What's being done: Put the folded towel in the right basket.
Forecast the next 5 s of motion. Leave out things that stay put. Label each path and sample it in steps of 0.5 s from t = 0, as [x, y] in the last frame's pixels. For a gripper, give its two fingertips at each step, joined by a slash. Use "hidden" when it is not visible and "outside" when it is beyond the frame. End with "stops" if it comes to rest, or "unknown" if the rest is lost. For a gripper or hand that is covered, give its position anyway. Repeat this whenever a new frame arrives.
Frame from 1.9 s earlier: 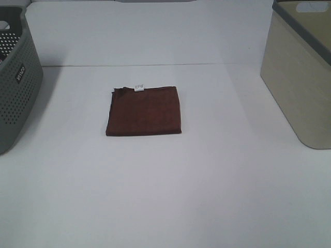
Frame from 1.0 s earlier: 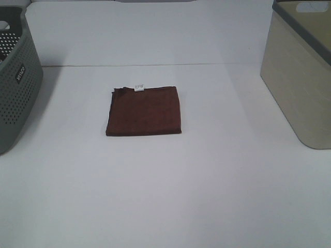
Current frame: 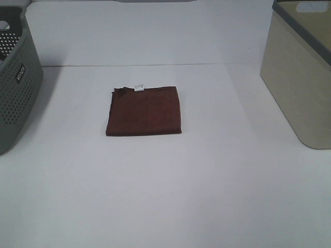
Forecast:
folded brown towel: [144, 112] [144, 112] [144, 112] [144, 112] [144, 112] [144, 112] [144, 112] [144, 112] [144, 112] [142, 112] [133, 112]
black robot gripper: outside outside outside outside outside outside outside outside outside [175, 95]/[199, 104] [158, 104]/[175, 110]

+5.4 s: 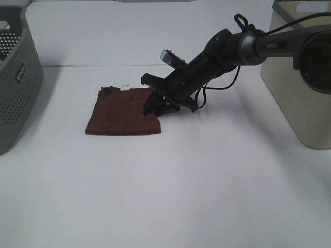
folded brown towel: [125, 112] [136, 105] [161, 81] [219, 41] [277, 7] [318, 12] [322, 22] hidden hidden hidden hidden
black robot gripper: [144, 112]/[156, 115] [148, 89]/[154, 91] [159, 47]/[162, 49] outside outside outside outside outside outside outside outside

